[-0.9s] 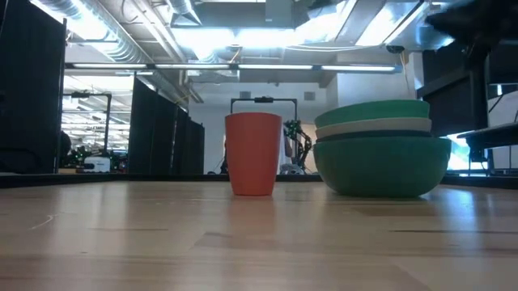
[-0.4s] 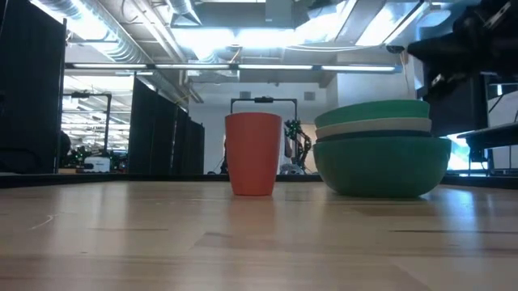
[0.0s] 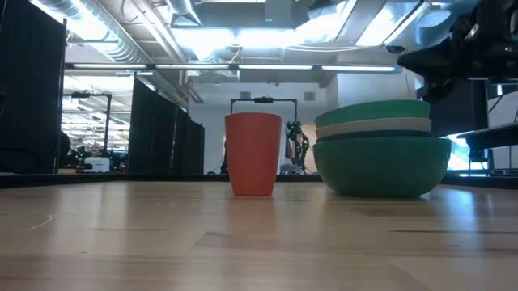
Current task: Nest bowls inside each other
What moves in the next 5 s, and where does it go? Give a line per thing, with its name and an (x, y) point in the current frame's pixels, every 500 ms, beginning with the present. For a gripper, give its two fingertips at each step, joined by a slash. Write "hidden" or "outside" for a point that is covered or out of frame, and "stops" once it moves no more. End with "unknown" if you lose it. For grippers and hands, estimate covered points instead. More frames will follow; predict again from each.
robot's left gripper: outside outside outside outside (172, 35)/(172, 35) (137, 88)/(137, 88) (135, 73)/(135, 73) stops
robot's right gripper: (398, 61)/(398, 61) (396, 82)/(396, 82) (394, 89)/(394, 89) stops

